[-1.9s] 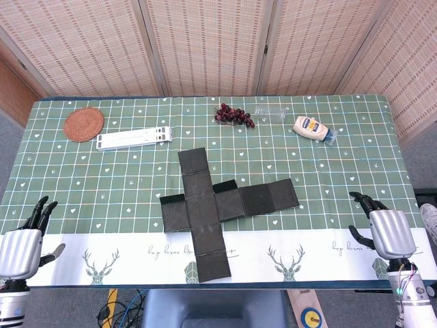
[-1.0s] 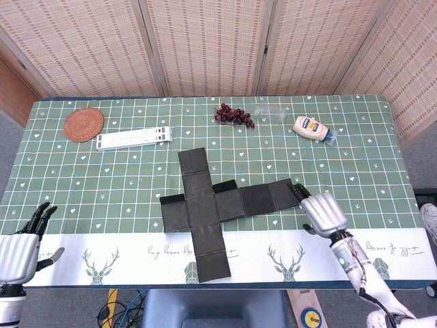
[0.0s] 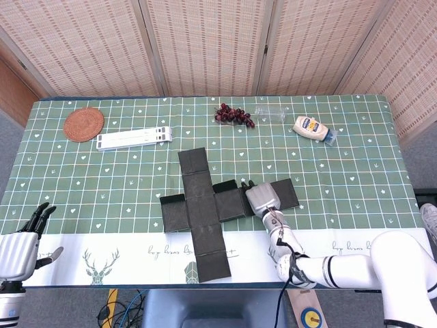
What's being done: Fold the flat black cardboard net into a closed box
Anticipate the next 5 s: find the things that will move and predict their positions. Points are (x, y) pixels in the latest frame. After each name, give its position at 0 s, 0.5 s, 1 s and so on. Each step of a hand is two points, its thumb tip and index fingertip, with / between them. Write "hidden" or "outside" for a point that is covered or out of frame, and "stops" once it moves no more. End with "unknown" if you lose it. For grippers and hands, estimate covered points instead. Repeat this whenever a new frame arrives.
black cardboard box net: (218, 208) (218, 208) (217, 208) (215, 208) (213, 209) (210, 210) (209, 210) (209, 210) (209, 209) (209, 209) (208, 213)
left robot hand: (63, 247)/(55, 207) (63, 247)/(56, 206) (62, 247)/(56, 206) (81, 237)/(80, 206) (115, 225)/(122, 193) (131, 219)/(138, 180) (139, 214)/(145, 174) (151, 214)/(157, 175) (158, 221)/(165, 178) (167, 223)/(170, 178) (177, 227)/(178, 182)
right robot hand: (256, 210)/(242, 183) (253, 209)/(240, 183) (252, 209)/(239, 184) (250, 209)/(238, 184) (249, 208)/(235, 183) (247, 208)/(232, 183) (245, 208)/(230, 182) (244, 208)/(229, 181) (243, 208)/(229, 181) (237, 206)/(223, 182) (229, 208)/(214, 184)

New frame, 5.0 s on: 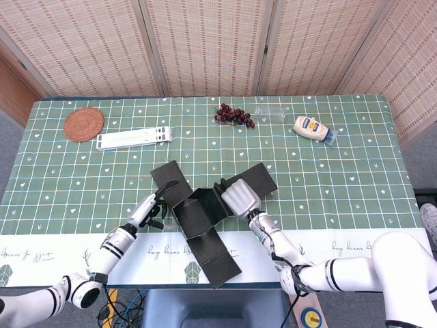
black cardboard box net: (208, 213) (207, 216) (204, 217) (202, 219) (202, 224) (202, 223) (202, 222) (202, 222) (197, 219) (187, 215) (174, 200)
left robot hand: (177, 227)/(178, 182) (179, 233)/(181, 189) (181, 238)/(184, 195) (182, 241)/(187, 200) (184, 245)/(187, 205) (185, 248)/(187, 209) (185, 248)/(186, 210) (184, 246)/(184, 210) (179, 242)/(179, 206) (170, 235)/(169, 200) (155, 219)/(151, 187)
right robot hand: (229, 208)/(214, 184) (220, 212)/(205, 189) (213, 215)/(196, 194) (208, 217)/(190, 199) (206, 220)/(188, 205) (204, 222)/(187, 208) (205, 224)/(186, 207) (211, 226)/(183, 202) (214, 223)/(184, 197) (223, 215)/(197, 189) (248, 210)/(230, 177)

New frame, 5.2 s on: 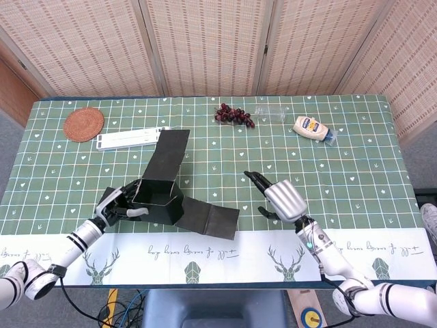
black cardboard box net: (168, 192) (170, 172) (176, 177) (185, 186) (184, 190) (180, 188) (185, 194) (187, 199) (189, 202) stops
left robot hand: (148, 211)/(143, 180) (144, 193)/(137, 164) (155, 198)/(149, 166) (166, 212)/(157, 177) (171, 221)/(162, 184) (175, 223)/(166, 187) (180, 228)/(173, 191) (183, 232)/(177, 195) (184, 235)/(181, 198) (185, 238)/(185, 200) (185, 239)/(185, 201)
right robot hand: (259, 208)/(244, 172) (258, 225)/(245, 190) (230, 228)/(226, 198) (223, 228)/(219, 200) (230, 226)/(223, 201) (235, 223)/(222, 201) (230, 225)/(210, 204) (222, 228)/(200, 204) (214, 231)/(192, 208) (211, 235)/(190, 218) (208, 237)/(190, 225)

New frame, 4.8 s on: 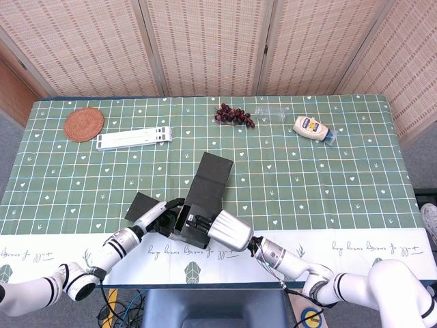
black cardboard box net: (190, 204) (190, 204) (192, 203) (193, 202) (192, 202) (191, 202) (192, 201) (193, 202) (192, 203) (188, 200) (181, 200)
left robot hand: (185, 239)/(185, 201) (185, 239)/(185, 201) (185, 238)/(186, 200) (185, 238)/(187, 200) (185, 238)/(186, 200) (184, 238)/(186, 200) (184, 236)/(187, 198) (179, 233)/(182, 191) (168, 228)/(167, 183) (157, 223)/(154, 177) (154, 226)/(152, 179)
right robot hand: (208, 236)/(187, 222) (208, 238)/(195, 228) (206, 238)/(195, 229) (205, 238)/(193, 229) (203, 240)/(191, 230) (202, 241)/(195, 233) (206, 239)/(196, 230) (219, 230)/(206, 217) (240, 225)/(219, 206) (239, 222)/(217, 197) (231, 229)/(216, 193)

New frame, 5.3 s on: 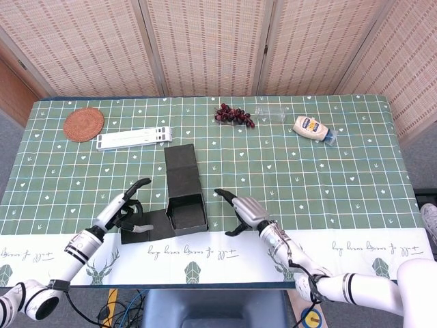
black cardboard box net: (177, 200) (177, 200) (176, 199) (175, 192) (191, 175) (193, 172) (188, 179) (191, 183) (194, 184) (195, 187) (198, 192)
left robot hand: (153, 227)/(151, 180) (151, 226)/(148, 179) (146, 225)/(142, 177) (138, 220)/(129, 172) (120, 208)/(100, 161) (120, 206)/(100, 154) (131, 211)/(117, 152) (144, 211)/(127, 153) (157, 211)/(140, 158) (171, 217)/(165, 171) (183, 223)/(188, 191)
right robot hand: (226, 234)/(215, 191) (209, 234)/(208, 192) (197, 230)/(201, 190) (190, 222)/(200, 185) (206, 207)/(224, 173) (211, 206)/(232, 172) (206, 215)/(225, 178) (202, 220)/(221, 182) (201, 223)/(218, 186) (201, 227)/(215, 190) (205, 231)/(215, 194)

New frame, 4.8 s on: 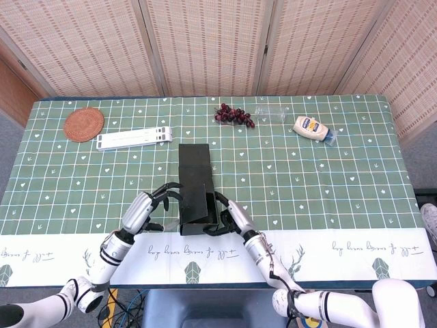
black cardboard box net: (197, 191) (199, 194) (198, 196) (199, 197) (199, 200) (201, 201) (201, 202) stops
left robot hand: (180, 221)/(182, 186) (186, 227)/(194, 198) (188, 230)/(198, 207) (190, 233)/(203, 212) (191, 237)/(206, 218) (192, 239)/(208, 220) (186, 243)/(202, 219) (184, 246)/(199, 222) (187, 248)/(200, 227) (190, 248)/(202, 229) (191, 249)/(202, 232)
right robot hand: (203, 230)/(214, 193) (207, 232)/(215, 196) (209, 235)/(214, 198) (210, 237)/(215, 199) (213, 239)/(216, 201) (215, 241)/(217, 202) (216, 242)/(218, 203) (216, 243)/(218, 204) stops

